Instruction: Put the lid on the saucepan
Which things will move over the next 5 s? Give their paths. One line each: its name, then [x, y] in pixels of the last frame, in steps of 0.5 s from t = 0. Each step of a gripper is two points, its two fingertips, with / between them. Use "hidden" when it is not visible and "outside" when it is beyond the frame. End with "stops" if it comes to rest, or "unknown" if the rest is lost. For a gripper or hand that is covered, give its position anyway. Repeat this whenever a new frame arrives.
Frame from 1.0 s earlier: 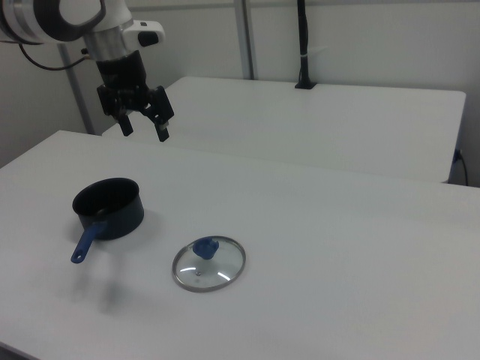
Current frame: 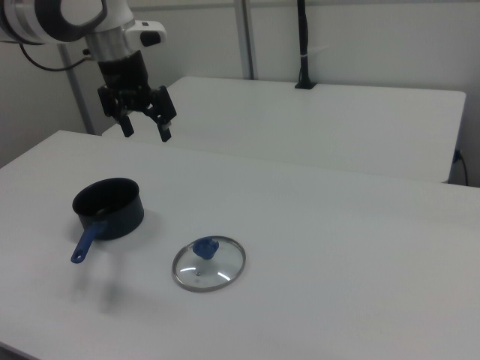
glass lid with blue knob: [209, 263] [209, 263] [209, 263] [208, 262] [207, 261] [204, 259] [201, 258] [197, 254] [141, 182] [108, 184] [97, 187]
gripper: [167, 140]/[133, 136] [202, 193]/[167, 186] [220, 238]/[192, 225] [230, 258]/[207, 242] [228, 256]/[205, 240] [228, 247]/[205, 231] [216, 253]/[196, 239] [207, 249]/[191, 239] [152, 176]/[135, 168] [102, 167]/[87, 160] [105, 183]/[91, 176]

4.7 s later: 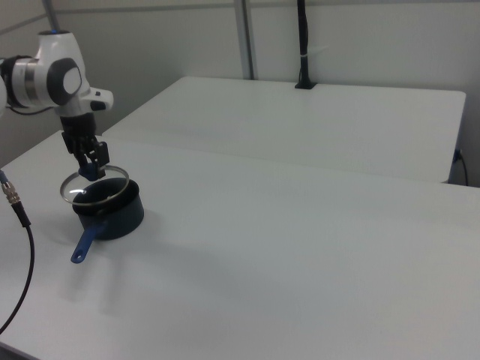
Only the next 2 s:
glass lid with blue knob: [95, 185] [98, 188] [102, 191] stops
gripper: [102, 176]/[87, 170] [107, 183]/[93, 176] [112, 180]/[94, 171] [118, 154]/[99, 144] [148, 123]/[123, 115]

